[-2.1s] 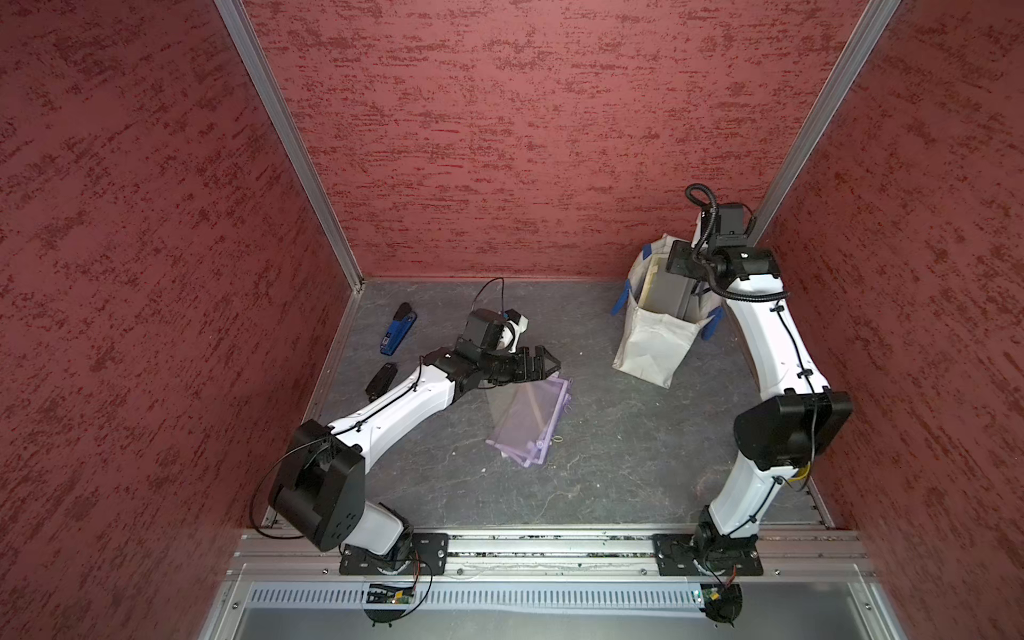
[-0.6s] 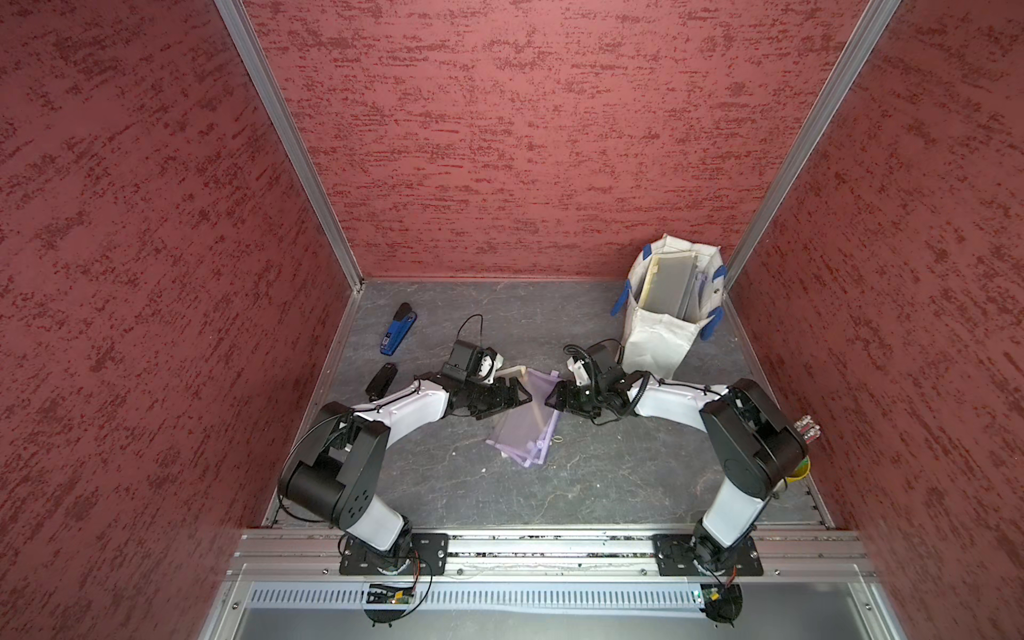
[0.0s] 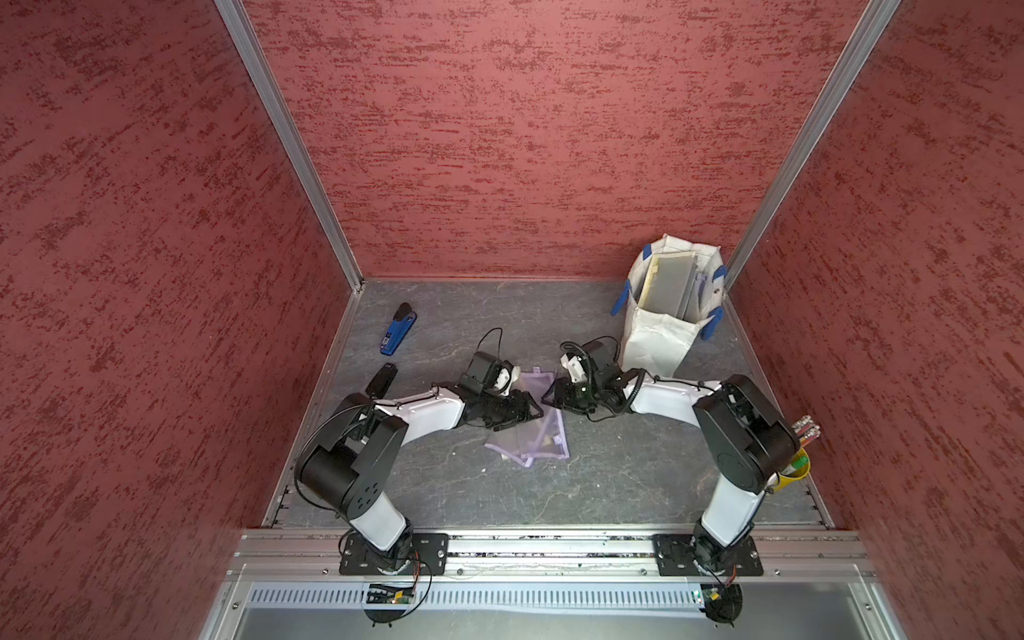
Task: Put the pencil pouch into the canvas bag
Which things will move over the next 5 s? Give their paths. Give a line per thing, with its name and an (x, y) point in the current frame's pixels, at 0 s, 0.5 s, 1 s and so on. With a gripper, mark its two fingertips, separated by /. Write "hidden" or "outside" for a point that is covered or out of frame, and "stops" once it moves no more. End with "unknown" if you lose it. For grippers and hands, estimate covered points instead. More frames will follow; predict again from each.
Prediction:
purple mesh pouch: (536, 416) (518, 400) (518, 343) (531, 327) (551, 312) (629, 252) (672, 266) (666, 290) stops
robot's left gripper: (523, 421)/(542, 414) (519, 397)/(520, 397) (513, 337)/(513, 337) (528, 326)/(528, 326) (522, 331)/(530, 329) (518, 356)/(544, 352) (541, 370)/(571, 369) (543, 364)/(572, 364) (532, 365)/(563, 362) (495, 394)/(525, 386) (497, 411)/(523, 403)
robot's right gripper: (542, 401)/(556, 405) (543, 386)/(560, 391) (540, 328)/(553, 337) (534, 313)/(540, 323) (545, 310)/(545, 310) (644, 232)/(645, 232) (692, 253)/(692, 253) (682, 280)/(682, 281) (679, 275)/(696, 281) (622, 300)/(648, 303) (559, 391)/(580, 400)

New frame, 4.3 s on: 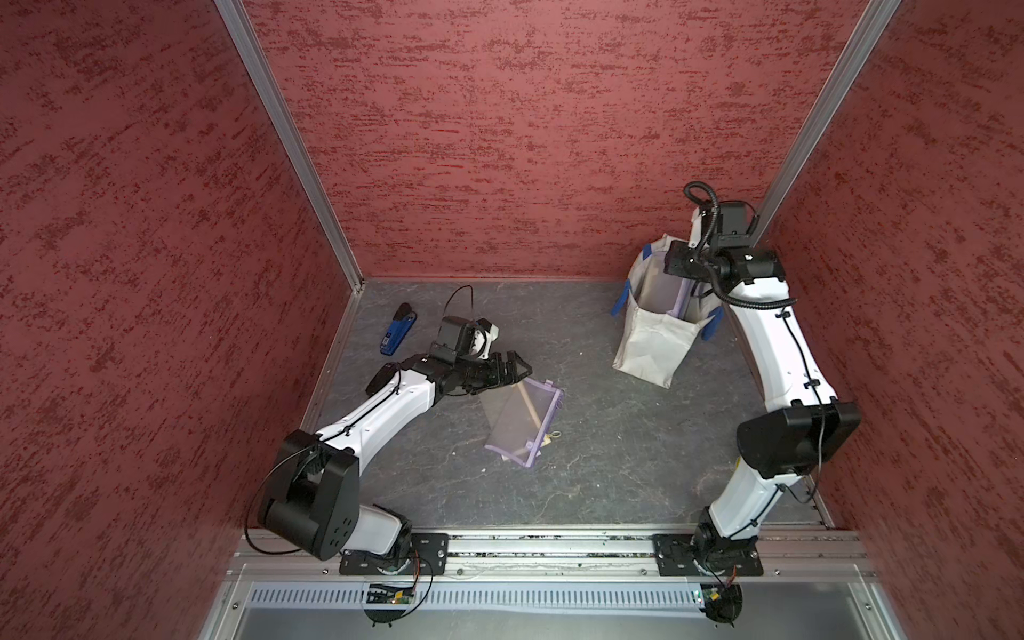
purple mesh pouch: (525, 421) (530, 421) (535, 422) (539, 422) (523, 362) (524, 329) (533, 325) (556, 296) (641, 243) (665, 270) (662, 289)
robot's left gripper: (502, 380)/(532, 371) (497, 408)/(524, 400) (509, 414)/(529, 409) (533, 415)/(540, 414) (521, 354)/(521, 354) (517, 315)/(517, 315) (534, 316)/(534, 316) (524, 313)/(533, 310) (511, 334)/(532, 326) (512, 350)/(535, 343) (515, 352)/(539, 346)
robot's right gripper: (668, 258)/(690, 262) (573, 377)/(597, 383) (548, 396)/(567, 405) (545, 399)/(560, 408) (554, 361)/(565, 369) (552, 321)/(555, 322) (539, 331)/(540, 331) (548, 310)/(548, 310) (653, 226)/(653, 226) (672, 272)/(672, 272) (668, 296)/(669, 297)

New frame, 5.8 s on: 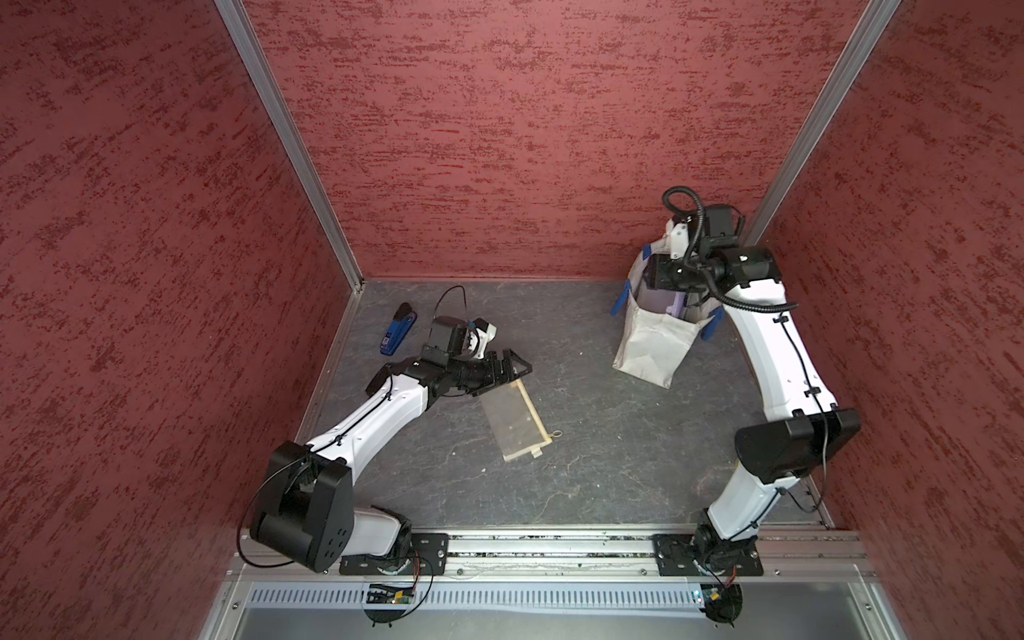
cream mesh pouch: (512, 413) (512, 413) (512, 413) (516, 409) (507, 397) (497, 336) (507, 320) (512, 321) (579, 258) (672, 245) (662, 282)
robot's left gripper: (505, 380)/(531, 369) (492, 419)/(519, 404) (486, 430)/(507, 414) (496, 414)/(509, 401) (500, 401)/(500, 401) (493, 327)/(493, 327) (501, 314)/(502, 314) (502, 317)/(505, 313) (493, 335)/(510, 322) (498, 345)/(518, 334) (500, 347)/(521, 336)
robot's right gripper: (645, 275)/(671, 277) (556, 365)/(579, 366) (527, 384)/(546, 386) (517, 396)/(533, 399) (517, 398)/(532, 402) (524, 330)/(535, 336) (519, 326)/(526, 331) (521, 327)/(521, 327) (586, 267)/(586, 267) (676, 248)/(676, 249) (669, 298)/(670, 298)

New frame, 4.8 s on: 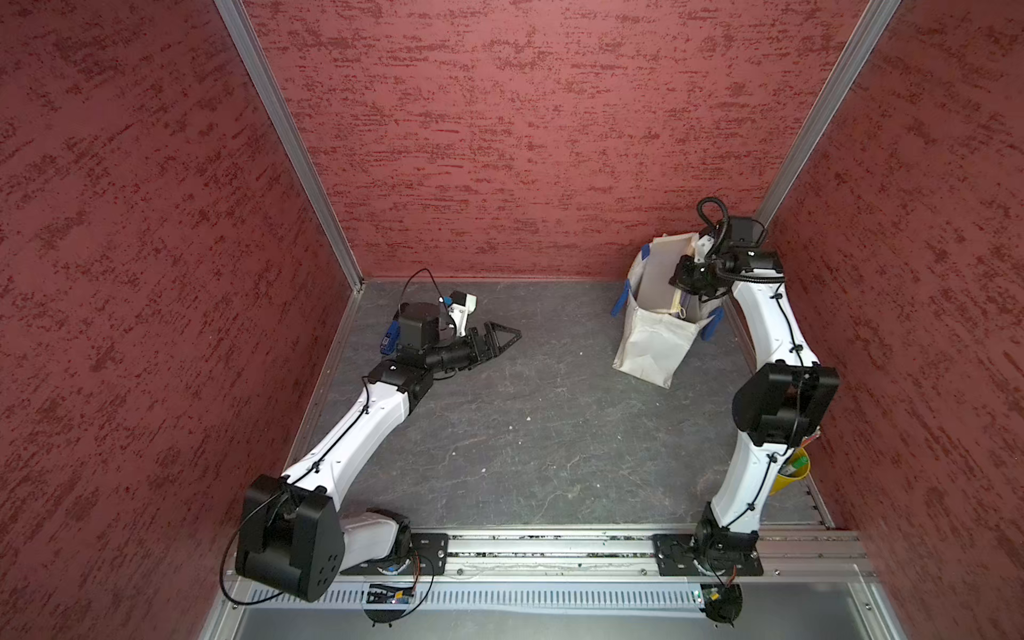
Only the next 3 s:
robot's left gripper: (499, 346)/(520, 335) (502, 349)/(523, 337) (502, 349)/(523, 337) (486, 359)/(514, 351) (406, 369)/(446, 359) (388, 387)/(428, 378) (393, 361)/(431, 355)
robot's right gripper: (673, 281)/(673, 281) (675, 295)/(675, 295) (682, 279)/(697, 285) (686, 300)/(723, 304) (679, 371)/(715, 385) (685, 370)/(723, 383) (676, 361)/(712, 370)

